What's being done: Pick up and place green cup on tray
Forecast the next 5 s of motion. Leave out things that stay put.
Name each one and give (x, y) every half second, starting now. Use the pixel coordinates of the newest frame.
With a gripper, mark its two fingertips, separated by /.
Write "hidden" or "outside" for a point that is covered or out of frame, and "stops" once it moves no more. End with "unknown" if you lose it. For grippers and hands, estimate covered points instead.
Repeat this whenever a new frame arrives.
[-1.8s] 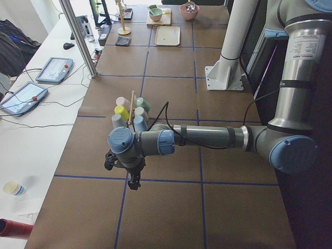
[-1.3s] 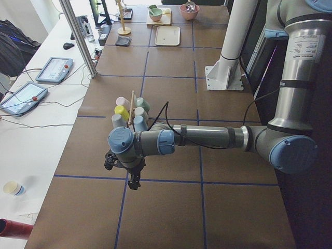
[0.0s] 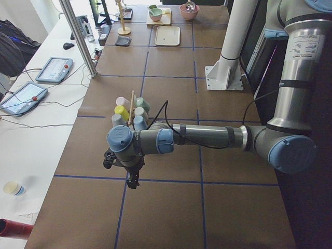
robot's right gripper: (161, 3)/outside (161, 4)/outside (162, 10)/(163, 6) (165, 18)/(167, 14) (169, 24)/(170, 20) (171, 27)/(171, 23) (172, 29)/(172, 25) (172, 30)/(173, 26) (173, 29)/(173, 27) (172, 28)/(173, 28) (170, 26)/(170, 26)

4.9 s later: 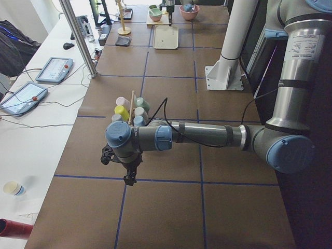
cream tray: (166, 37) (161, 36) (156, 35) (156, 45) (158, 60) (159, 71) (159, 75) stops
robot's left gripper: (135, 181)/(140, 163) (134, 181)/(140, 162) (134, 181)/(140, 162) (134, 180)/(140, 162) (134, 181)/(140, 162) (134, 181)/(140, 162) (134, 181)/(140, 162) (134, 181)/(140, 162) (129, 173)/(136, 155) (123, 149)/(133, 133) (120, 128)/(134, 118)
robot's right gripper: (171, 27)/(171, 26) (168, 21)/(168, 21) (164, 23)/(164, 23) (162, 38)/(162, 38) (166, 56)/(166, 55) (167, 59)/(167, 59) (167, 60)/(167, 59) (166, 59)/(167, 57) (163, 55)/(165, 52) (157, 43)/(161, 40) (154, 34)/(157, 30)

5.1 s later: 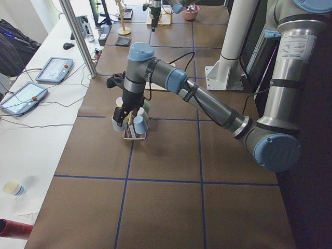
robot's left gripper: (120, 126)/(134, 117) (118, 112)/(135, 111) (120, 100)/(137, 105) (130, 85)/(145, 94) (143, 81)/(156, 91) (148, 84)/(159, 94) (151, 91)/(160, 100) (150, 94)/(159, 102) (144, 95)/(153, 103) (140, 98)/(148, 106) (139, 100)/(147, 108)
robot's right gripper: (154, 32)/(156, 29) (156, 25)/(157, 20) (158, 18)/(158, 13) (161, 14)/(160, 9) stops

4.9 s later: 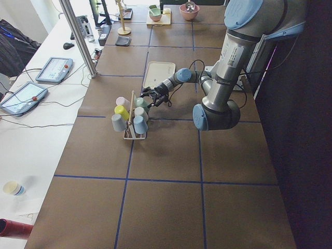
green cup: (143, 105) (143, 105) (143, 105) (143, 104) (142, 103) (141, 102) (140, 100) (140, 98) (140, 96) (140, 86) (140, 77)
robot's left gripper: (139, 100)/(147, 108) (138, 102)/(146, 110) (137, 104)/(146, 112) (136, 104)/(144, 112) (135, 104)/(141, 110) (134, 102)/(140, 108) (134, 102)/(140, 108) (134, 100)/(141, 106) (135, 96)/(141, 102) (134, 88)/(141, 94) (134, 75)/(141, 83)

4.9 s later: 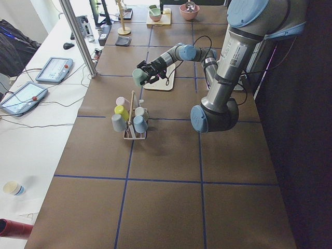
green cup: (140, 77) (145, 75) (151, 72) (154, 70) stops
robot's left gripper: (133, 76)/(140, 84) (139, 73)/(147, 81) (146, 73)/(153, 78) (147, 67)/(155, 70) (147, 69)/(154, 69) (150, 71)/(157, 69) (153, 73)/(160, 69) stops

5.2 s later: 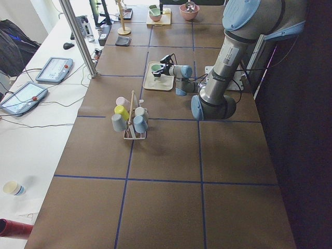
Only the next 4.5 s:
robot's left gripper: (153, 72)/(159, 67) (153, 71)/(160, 65) (153, 59)/(161, 54) (144, 56)/(152, 50) (132, 70)/(140, 61) (122, 105)/(130, 93) (131, 146)/(139, 131) (139, 172)/(146, 155) (142, 182)/(147, 163) (148, 188)/(153, 169)
robot's right gripper: (162, 15)/(162, 10) (162, 15)/(162, 10) (162, 15)/(162, 10) (162, 15)/(161, 10) (161, 14)/(161, 9) (161, 14)/(161, 9) (160, 12)/(161, 8) (160, 6)/(160, 3) (164, 4)/(163, 0) (165, 4)/(165, 0)

